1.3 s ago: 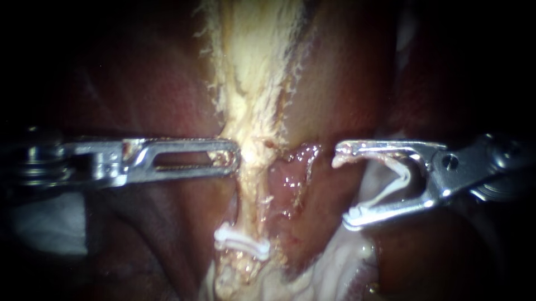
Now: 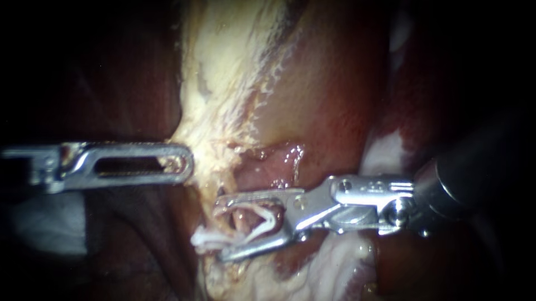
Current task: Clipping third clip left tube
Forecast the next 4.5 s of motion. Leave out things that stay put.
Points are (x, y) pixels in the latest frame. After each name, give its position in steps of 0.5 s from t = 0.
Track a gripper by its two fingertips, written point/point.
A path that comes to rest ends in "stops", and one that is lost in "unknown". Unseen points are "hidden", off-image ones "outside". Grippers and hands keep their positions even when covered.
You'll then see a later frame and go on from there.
white polymer clip: (250, 223) (247, 221) (237, 228) (218, 248) (245, 231) (244, 209) (224, 231) (218, 223) (212, 215) (207, 208)
right gripper: (217, 201)/(220, 258) (215, 194)/(219, 252) (211, 203)/(207, 262) (193, 227)/(192, 286) (217, 208)/(214, 265) (217, 185)/(214, 240) (205, 202)/(193, 263) (196, 198)/(186, 252) (186, 193)/(178, 240) (178, 190)/(172, 231)

